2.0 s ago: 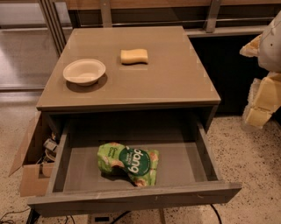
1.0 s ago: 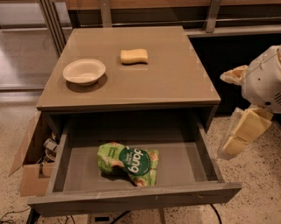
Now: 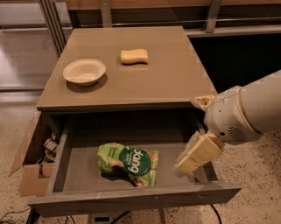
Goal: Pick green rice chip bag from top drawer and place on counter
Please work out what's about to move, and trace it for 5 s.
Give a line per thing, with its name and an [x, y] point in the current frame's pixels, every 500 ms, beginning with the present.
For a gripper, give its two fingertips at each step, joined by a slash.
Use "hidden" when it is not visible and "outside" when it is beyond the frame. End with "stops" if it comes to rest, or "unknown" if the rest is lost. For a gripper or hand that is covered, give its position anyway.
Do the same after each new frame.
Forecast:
robot gripper: [178, 172]/[191, 101] [160, 176]/[183, 112] [146, 177]/[176, 119] [132, 177]/[166, 124] [121, 177]/[155, 130] [120, 176]/[152, 129] [116, 174]/[148, 129] [111, 172]/[143, 128] [108, 174]/[139, 131] [106, 177]/[135, 133] [105, 181]/[131, 137]

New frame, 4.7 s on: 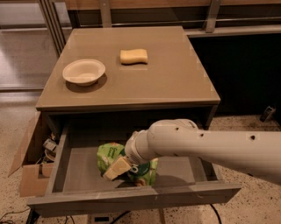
green rice chip bag: [128, 163] [128, 163] [128, 163] [128, 163] [127, 163] [128, 163] [129, 161] [135, 151] [141, 142] [150, 138] [150, 143]
robot gripper: [106, 178]/[134, 134] [105, 181]/[130, 138] [107, 181]/[128, 142] [109, 174]/[123, 146] [112, 165]/[119, 151] [112, 164]/[120, 151] [113, 161]/[122, 148] [121, 147]/[130, 134] [130, 137]/[139, 124] [138, 132]/[147, 118] [137, 137]/[146, 123]

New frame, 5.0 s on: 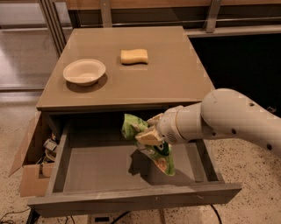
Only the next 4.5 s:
green rice chip bag: [150, 143] [149, 123] [148, 101] [152, 89] [156, 77] [158, 68] [160, 64] [160, 72] [163, 76] [164, 76]
robot gripper: [137, 137]/[146, 123] [133, 119]/[143, 101] [131, 96]/[142, 77] [136, 85]/[146, 66] [140, 73]/[149, 56] [144, 64]/[153, 48] [148, 60]/[155, 45] [149, 68]/[156, 54] [151, 72]/[158, 59] [151, 73]/[158, 59]

